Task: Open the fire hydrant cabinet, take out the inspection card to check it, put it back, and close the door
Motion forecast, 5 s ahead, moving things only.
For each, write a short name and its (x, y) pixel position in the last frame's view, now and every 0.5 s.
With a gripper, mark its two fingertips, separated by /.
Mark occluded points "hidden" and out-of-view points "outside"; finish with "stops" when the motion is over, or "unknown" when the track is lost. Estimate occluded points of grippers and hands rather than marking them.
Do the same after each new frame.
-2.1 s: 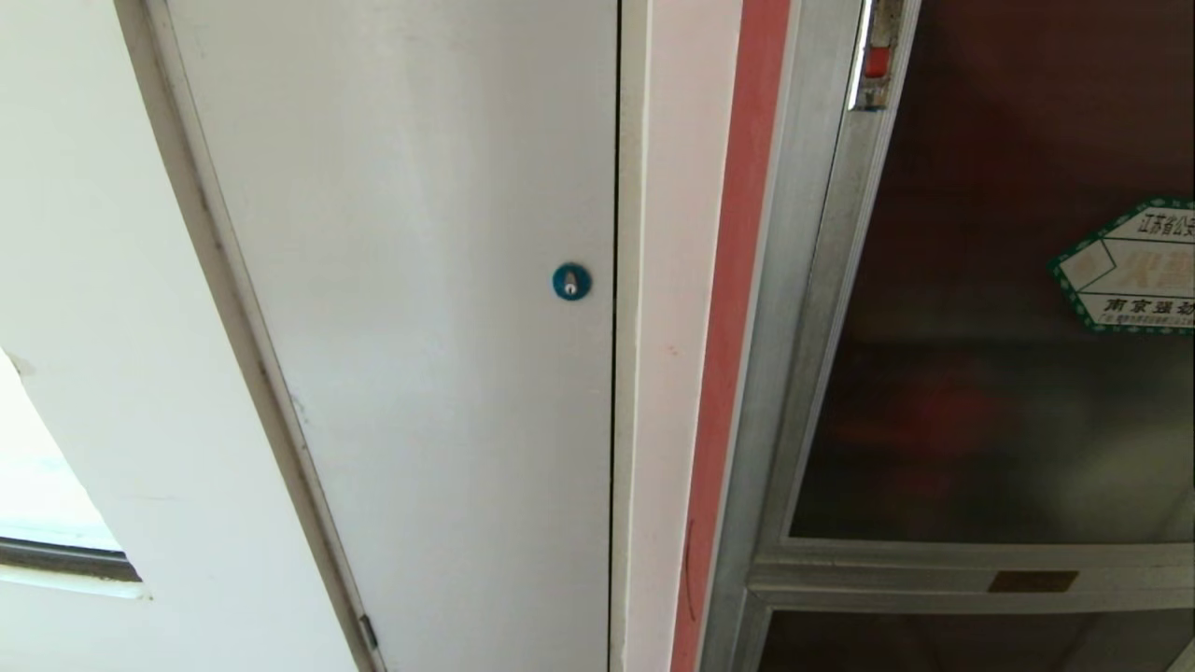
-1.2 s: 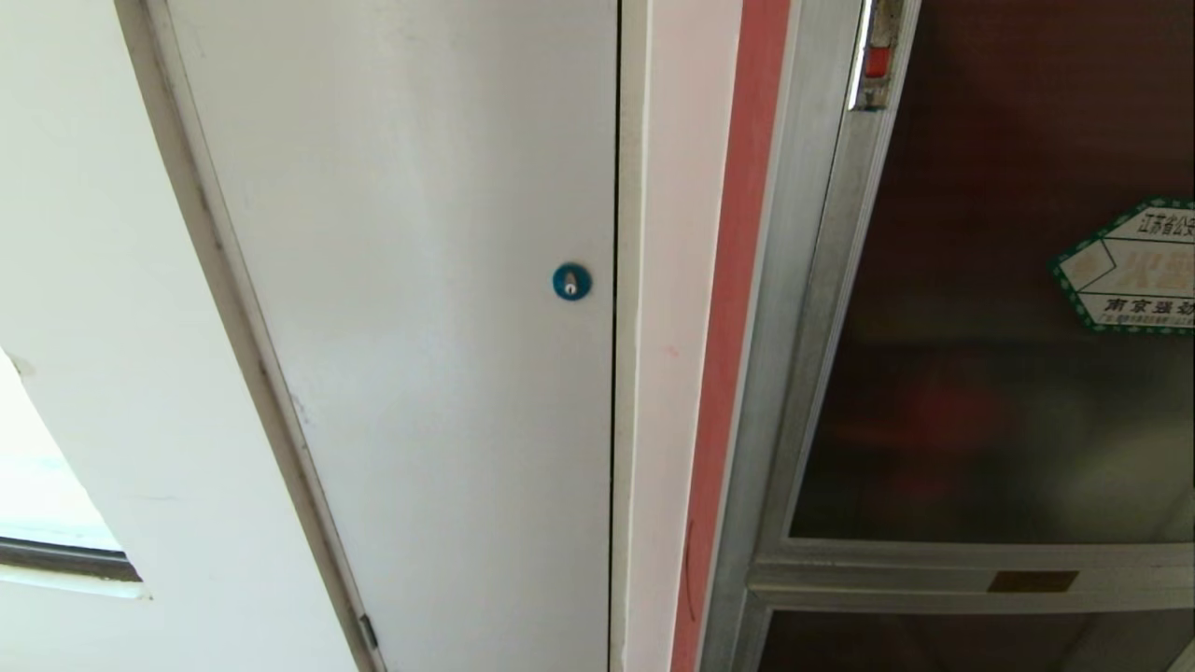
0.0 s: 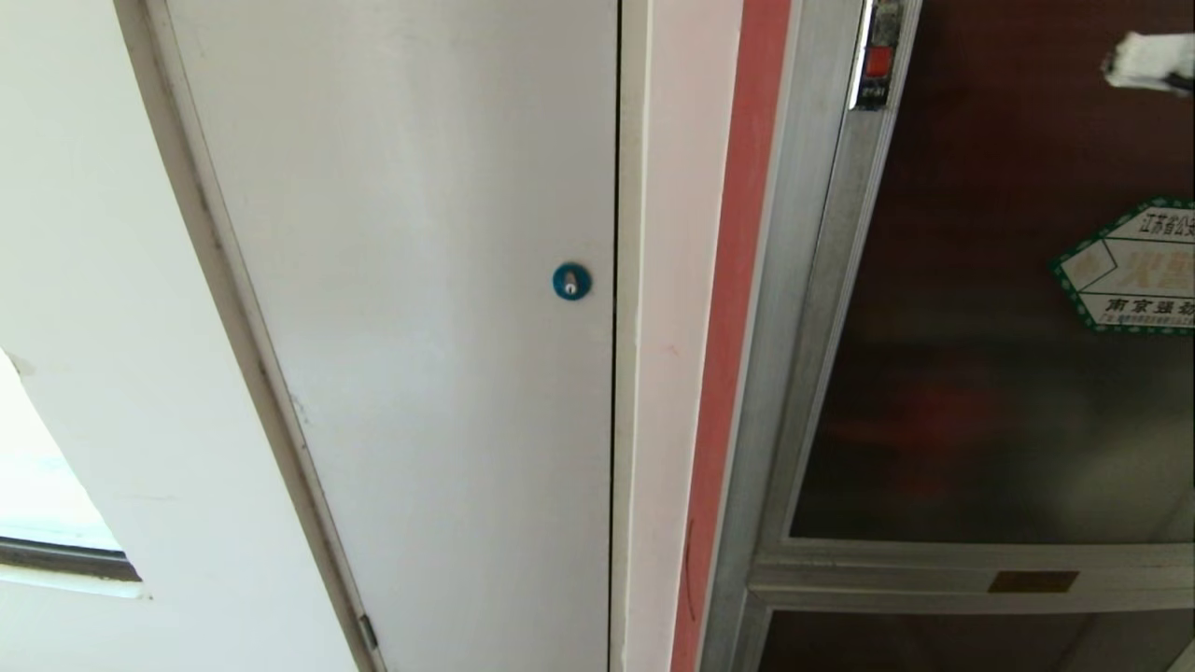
right gripper: (1105, 73)/(1118, 50) (904, 29)/(910, 14) (871, 51)/(875, 41) (872, 58)/(875, 48) (877, 74)/(881, 65) (923, 64)/(930, 50) (961, 43)/(971, 25) (930, 34)/(940, 16) (869, 29)/(875, 15) (846, 16)/(852, 3) (849, 21)/(855, 8)

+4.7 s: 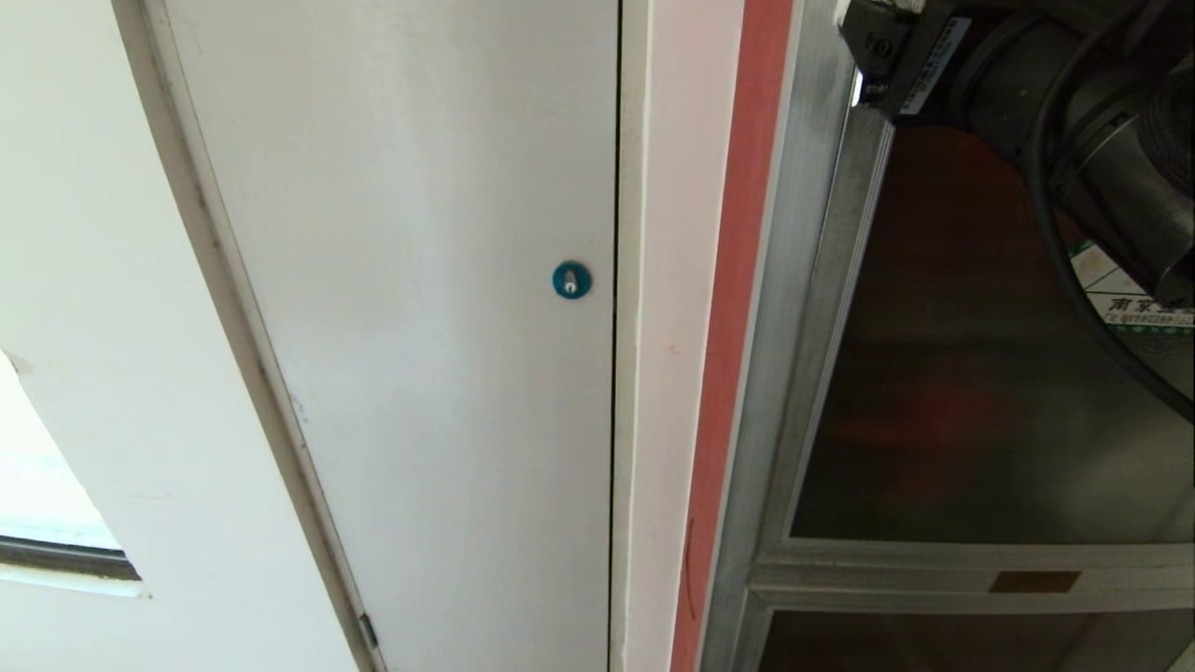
right gripper: (836, 17)/(842, 4) (860, 24)/(865, 11) (868, 24)/(874, 11) (882, 16)/(888, 5) (907, 7)/(913, 0) (932, 8)/(937, 0) (933, 12)/(939, 2) (947, 36)/(955, 19) (1042, 67)/(1053, 47) outside outside

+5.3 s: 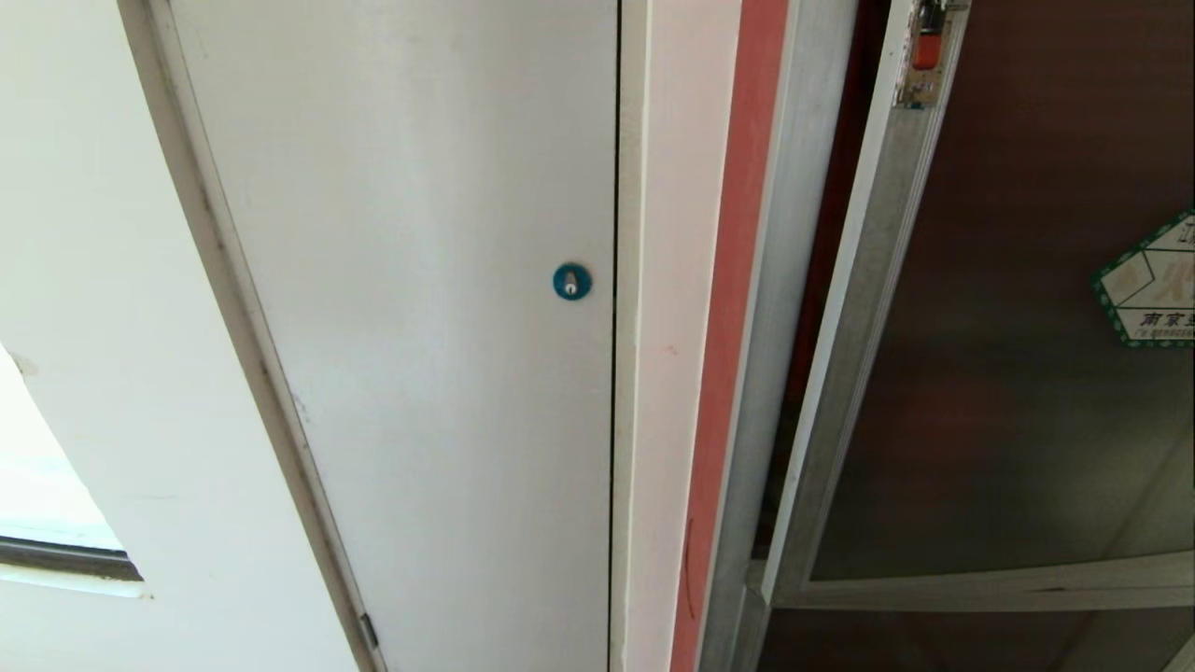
left gripper: outside outside outside outside outside outside outside outside outside (609, 362)/(609, 371) (733, 367)/(733, 375)

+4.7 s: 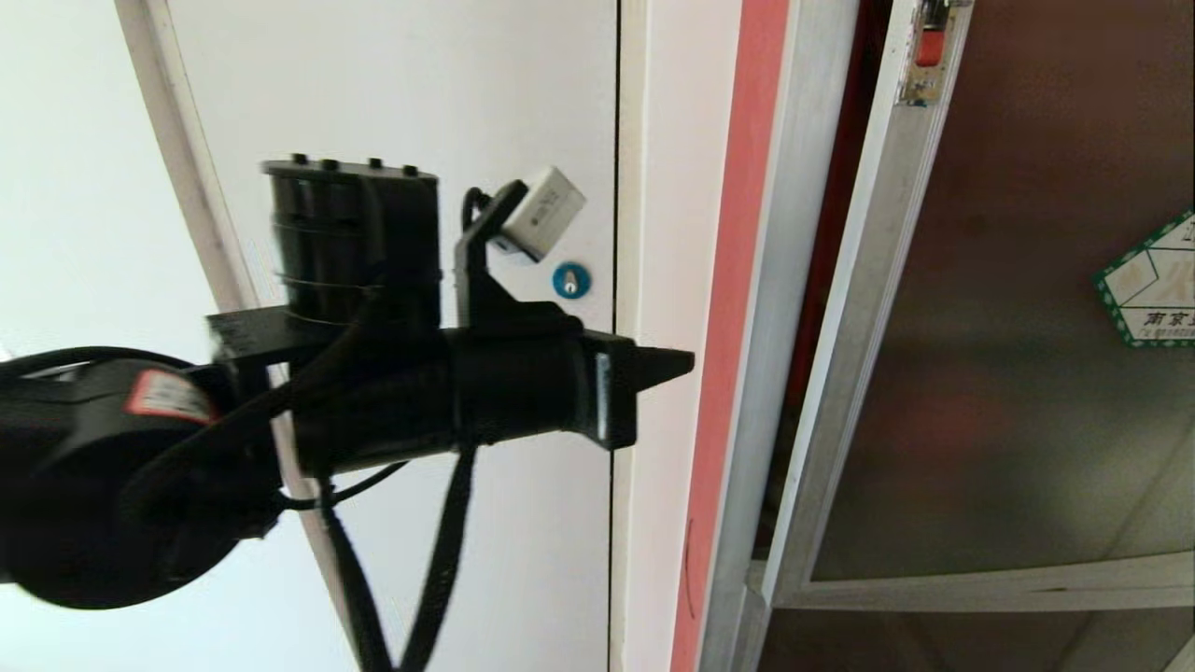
metal-framed glass cabinet door: (1023, 312) (1023, 312) (1023, 312) (1023, 312) (1027, 315) (1044, 341) (1108, 435) hidden hidden hidden hidden
left gripper: (693, 357)/(693, 364) (764, 375)/(764, 383) (775, 379)/(775, 386) (788, 374)/(788, 381) (819, 383)/(821, 393) (848, 424)/(851, 433) (928, 562)/(934, 573) outside outside outside (809, 502)/(813, 511)

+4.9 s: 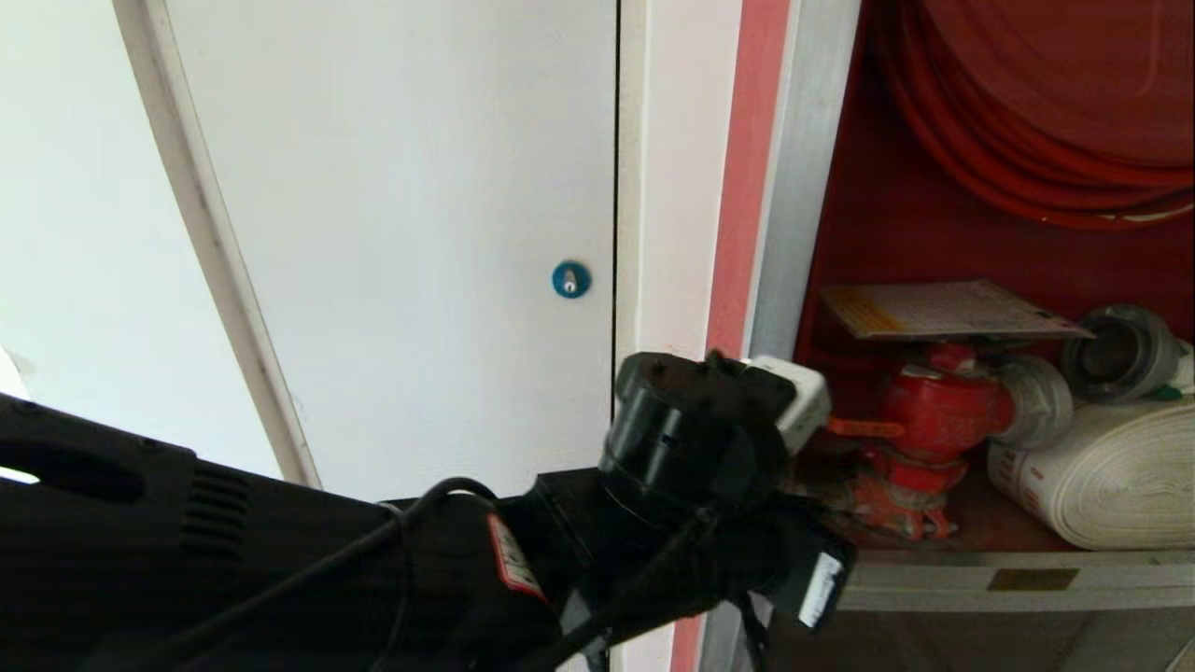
left gripper: (838, 513)/(842, 523) (619, 426)/(621, 436) (366, 369)/(367, 378) outside outside outside outside outside outside outside outside

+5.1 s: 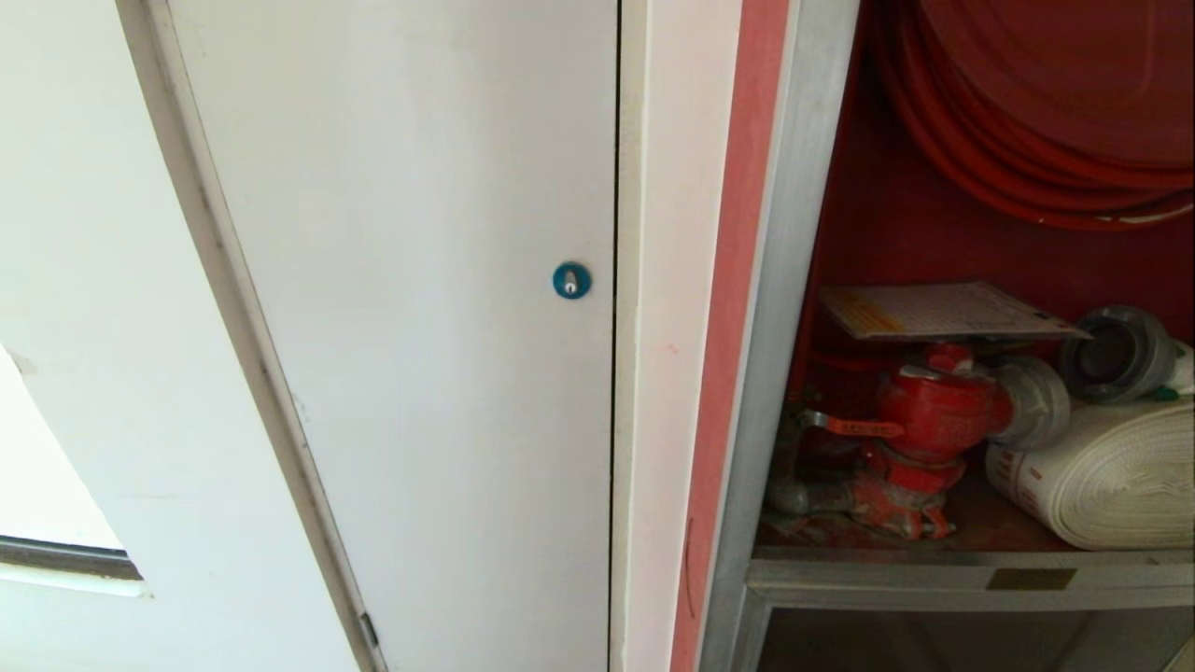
metal-framed glass cabinet door: hidden hidden hidden hidden hidden hidden hidden (1061, 291) (1028, 250) (1009, 228) (1010, 228)

